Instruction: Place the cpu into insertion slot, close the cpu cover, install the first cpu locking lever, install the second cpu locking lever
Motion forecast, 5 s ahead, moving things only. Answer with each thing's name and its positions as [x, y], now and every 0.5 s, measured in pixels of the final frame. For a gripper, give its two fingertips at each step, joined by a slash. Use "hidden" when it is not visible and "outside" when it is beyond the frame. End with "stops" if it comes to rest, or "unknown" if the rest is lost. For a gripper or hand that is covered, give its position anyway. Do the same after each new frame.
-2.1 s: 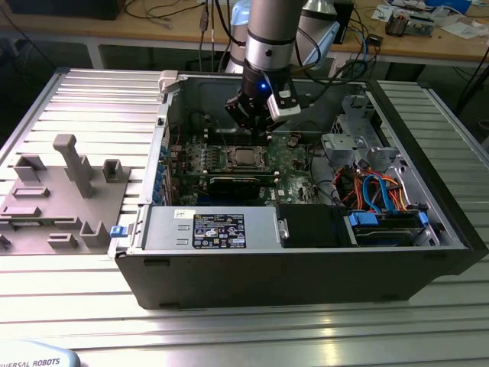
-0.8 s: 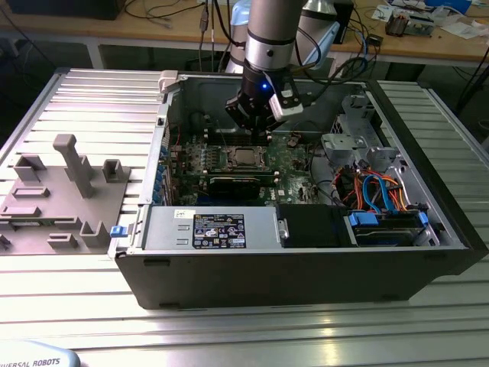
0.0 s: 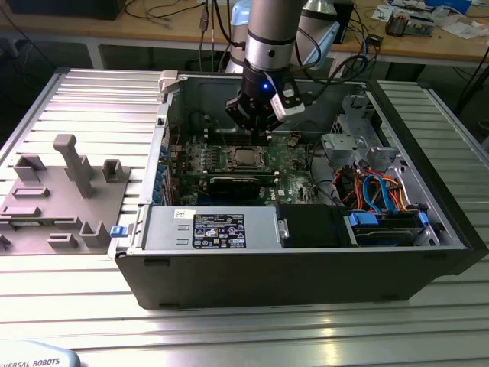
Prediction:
gripper: [253, 143]/[253, 143] [253, 143]/[253, 143] [253, 143]/[253, 143] [253, 143]/[253, 143] [253, 143]/[252, 143] [252, 143]/[251, 143] [250, 143]/[250, 143] [249, 143]/[249, 143] [247, 143]/[247, 143] [245, 143]/[244, 143] [242, 143]/[242, 143]

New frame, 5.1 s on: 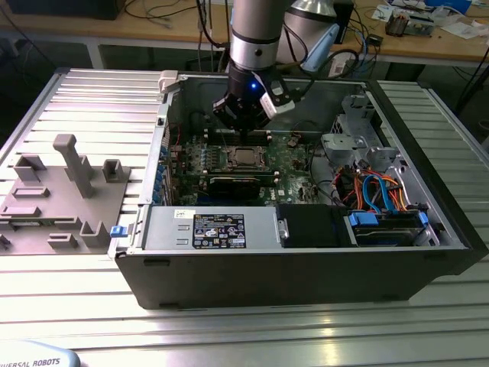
gripper: [242, 143]/[241, 143] [239, 143]/[239, 143] [236, 143]/[235, 143] [232, 143]/[232, 143] [230, 143]/[230, 143] [231, 140]/[230, 140] [229, 138]/[229, 138] [224, 138]/[224, 138] [217, 137]/[217, 137] [213, 136]/[213, 136] [212, 134]/[211, 134]

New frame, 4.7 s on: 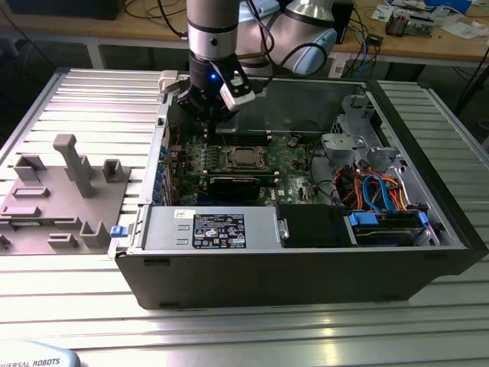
metal cpu locking lever: [222, 134] [222, 134] [222, 134] [224, 133] [225, 133] [227, 133] [232, 135] [237, 138] [242, 140] stops
gripper: [212, 135]/[212, 135] [212, 133]/[211, 133] [212, 130]/[211, 130] [213, 129]/[213, 129] [218, 129]/[217, 129] [222, 128]/[222, 128] [224, 129]/[224, 129] [226, 129]/[226, 129] [228, 130]/[228, 130] [230, 132]/[229, 132] [230, 134]/[230, 134]

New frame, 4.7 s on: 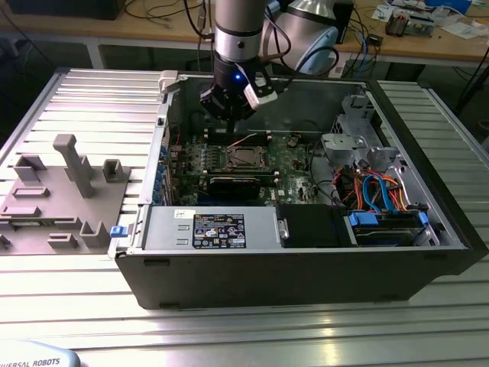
gripper: [230, 132]/[230, 132] [231, 135]/[231, 135] [232, 136]/[231, 136] [232, 137]/[232, 137] [232, 137]/[231, 137] [232, 139]/[232, 139] [233, 140]/[233, 140] [234, 142]/[234, 142] [237, 143]/[236, 143] [241, 144]/[241, 144] [244, 145]/[244, 145]

